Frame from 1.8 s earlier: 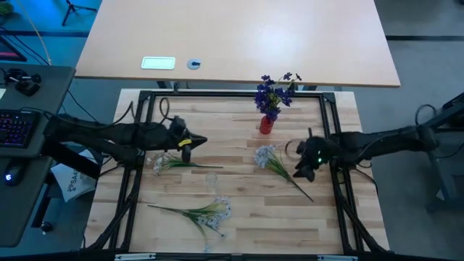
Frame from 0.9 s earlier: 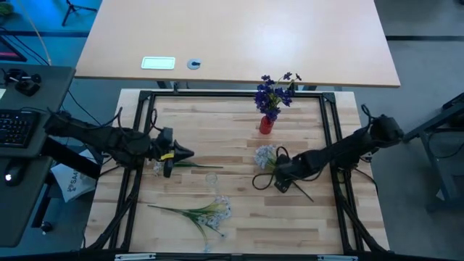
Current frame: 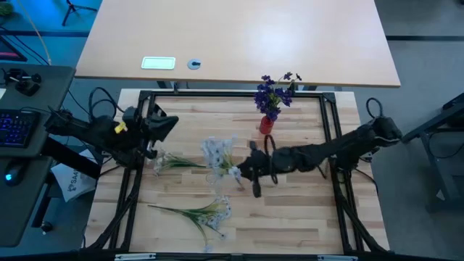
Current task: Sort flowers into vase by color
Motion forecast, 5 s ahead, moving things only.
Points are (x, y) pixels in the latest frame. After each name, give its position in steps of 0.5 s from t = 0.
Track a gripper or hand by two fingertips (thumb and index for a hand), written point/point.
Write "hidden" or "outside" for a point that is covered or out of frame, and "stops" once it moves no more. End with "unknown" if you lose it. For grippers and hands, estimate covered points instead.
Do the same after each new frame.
compact white flower bunch: (225, 161) (218, 155) (211, 148) (211, 158) stops
cream-white flower bunch: (178, 164) (178, 164) (178, 164) (178, 164) (178, 164) (178, 164) (178, 164) (178, 164) (180, 160) (186, 143) (192, 126)
robot's left gripper: (178, 119)/(178, 119) (172, 114)/(172, 114) (171, 113)/(171, 113) (166, 108)/(166, 108) (158, 97)/(158, 97) (176, 116)/(178, 117) (186, 156)/(188, 162) (192, 159)/(192, 167) (190, 163)/(190, 170) (181, 142)/(181, 143) (193, 110)/(193, 110)
robot's right gripper: (230, 172)/(230, 172) (214, 166)/(214, 166) (210, 159)/(210, 159) (210, 168)/(209, 161) (217, 175)/(215, 158) (253, 165)/(252, 148) (272, 144)/(276, 127) (271, 146)/(276, 129) (271, 146)/(276, 129) (269, 144)/(274, 127) (250, 134)/(255, 116)

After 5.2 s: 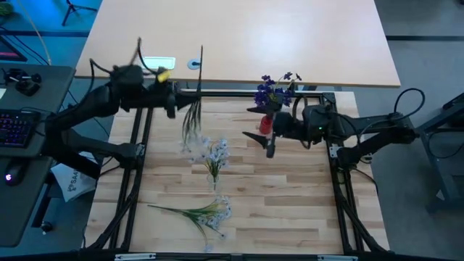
cream-white flower bunch: (194, 120) (207, 127) (219, 134) (224, 137) (224, 140) (224, 142) (236, 135) (254, 145) (240, 179) (212, 182) (201, 170)
robot's left gripper: (200, 96)/(200, 96) (219, 98)/(219, 98) (237, 118)/(237, 118) (236, 119)/(236, 119) (238, 127)/(238, 127) (239, 124)/(239, 124) (221, 91)/(222, 91) (183, 93)/(185, 97) (176, 102)/(177, 105) (169, 102)/(171, 107) (171, 106)/(173, 111)
robot's right gripper: (243, 131)/(247, 110) (239, 114)/(249, 95) (235, 114)/(240, 103) (236, 111)/(238, 106) (234, 114)/(236, 110) (237, 113)/(237, 112) (239, 110)/(239, 110) (252, 150)/(252, 150) (245, 192)/(245, 192) (207, 193)/(207, 193) (204, 170)/(204, 170)

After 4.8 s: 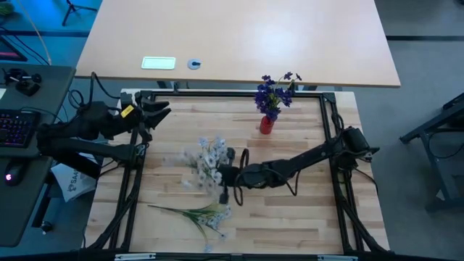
spreading white flower bunch: (201, 216) (201, 216) (201, 216) (201, 216) (201, 216) (201, 216) (201, 216) (200, 215) (202, 237) (240, 193) (257, 171)
robot's left gripper: (170, 103)/(172, 109) (171, 106)/(173, 111) (172, 107)/(173, 112) (174, 111)/(175, 116) (158, 170)/(157, 174) (171, 212)/(170, 217) (176, 209)/(175, 214) (175, 209)/(175, 213) (174, 231)/(174, 231) (216, 191)/(216, 191) (238, 170)/(238, 170)
robot's right gripper: (203, 174)/(203, 174) (204, 172)/(204, 171) (205, 177)/(208, 166) (226, 182)/(228, 164) (249, 182)/(250, 164) (261, 185)/(262, 168) (263, 187)/(265, 170) (262, 185)/(264, 168) (266, 195)/(266, 177) (262, 205)/(262, 185) (242, 182)/(245, 160)

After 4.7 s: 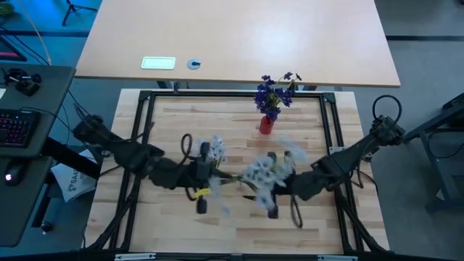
spreading white flower bunch: (256, 175) (258, 169) (260, 162) (266, 160) (259, 171) (229, 175) (220, 174) (216, 167) (210, 167) stops
robot's left gripper: (234, 179)/(234, 179) (239, 166)/(239, 166) (243, 162)/(243, 162) (226, 155)/(227, 160) (176, 137)/(178, 145) (182, 148)/(183, 154) (178, 143)/(180, 150) (177, 141)/(178, 147) (169, 132)/(170, 138) (163, 129)/(163, 132) (169, 136)/(169, 136)
robot's right gripper: (245, 197)/(245, 176) (241, 170)/(244, 153) (239, 164)/(239, 158) (253, 155)/(253, 155) (240, 187)/(240, 187) (217, 177)/(217, 177) (214, 176)/(214, 176) (214, 171)/(214, 171) (216, 179)/(217, 165) (241, 178)/(240, 161) (261, 170)/(261, 170)

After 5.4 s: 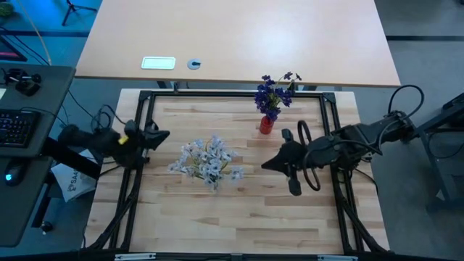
robot's left gripper: (169, 133)/(169, 133) (177, 132)/(177, 132) (180, 133)/(180, 133) stops
robot's right gripper: (262, 166)/(262, 166) (265, 166)/(265, 166) (273, 168)/(273, 168) (279, 175)/(279, 175) (288, 156)/(288, 156) (295, 157)/(295, 157) (292, 155)/(292, 155) stops

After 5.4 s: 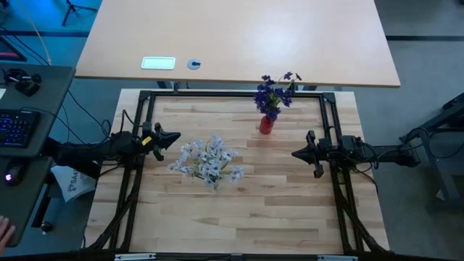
human hand: (0, 229)/(1, 217) outside outside outside outside outside outside outside outside (2, 174)/(20, 161) (2, 173)/(20, 159)

